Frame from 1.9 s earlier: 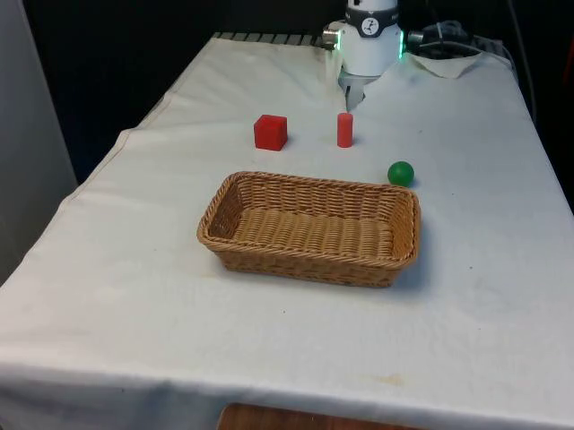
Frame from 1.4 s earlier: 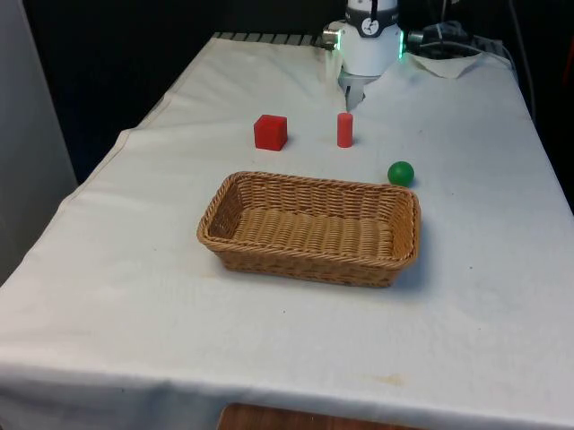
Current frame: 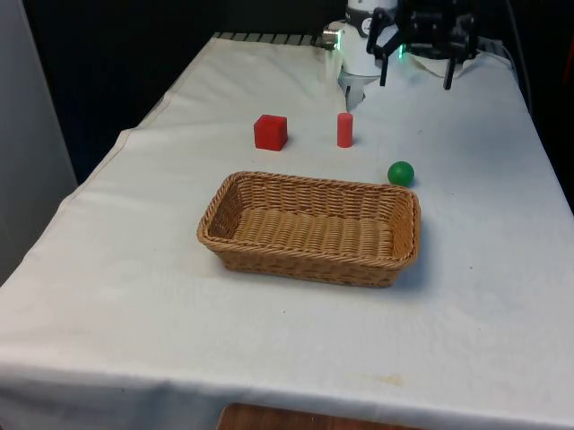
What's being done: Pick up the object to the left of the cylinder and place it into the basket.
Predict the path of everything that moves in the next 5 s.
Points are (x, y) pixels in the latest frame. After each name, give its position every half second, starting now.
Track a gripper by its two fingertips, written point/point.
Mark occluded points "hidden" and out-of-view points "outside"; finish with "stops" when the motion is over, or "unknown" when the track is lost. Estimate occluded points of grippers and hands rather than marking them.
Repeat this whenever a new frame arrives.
green ball: (401, 174) (401, 174) (401, 174) (401, 174) (401, 174) (401, 173) (402, 171) (403, 169) (404, 166) (410, 147) (418, 124)
black two-finger gripper: (382, 84)/(447, 88) (378, 112)/(441, 116) (371, 141)/(430, 148) (372, 154)/(429, 161) (373, 167)/(428, 173) (375, 174)/(429, 180) (380, 175)/(423, 180) (386, 176)/(418, 180) (391, 175)/(414, 179) (397, 159)/(422, 161) (405, 137)/(430, 138)

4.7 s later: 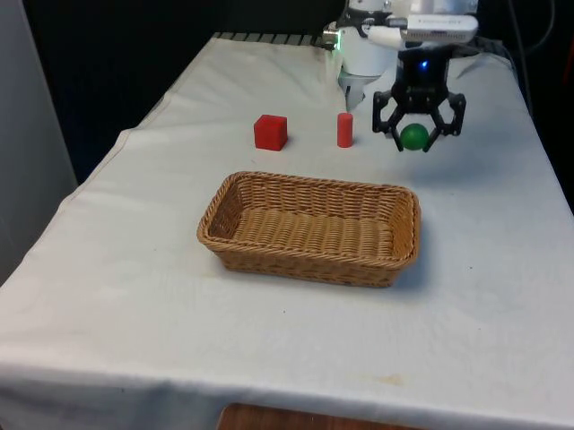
green ball: (413, 137) (422, 115) (411, 108) (396, 106) (368, 121) (337, 142) (321, 171) (320, 202) (325, 224) (321, 240) (320, 247)
black two-finger gripper: (401, 150)/(425, 150) (408, 129)/(434, 129) (396, 124)/(423, 124) (381, 122)/(409, 123) (352, 136)/(381, 139) (321, 157)/(349, 160) (305, 185)/(333, 188) (305, 214)/(333, 217) (307, 229)/(342, 235) (295, 227)/(357, 237) (292, 209)/(359, 219)

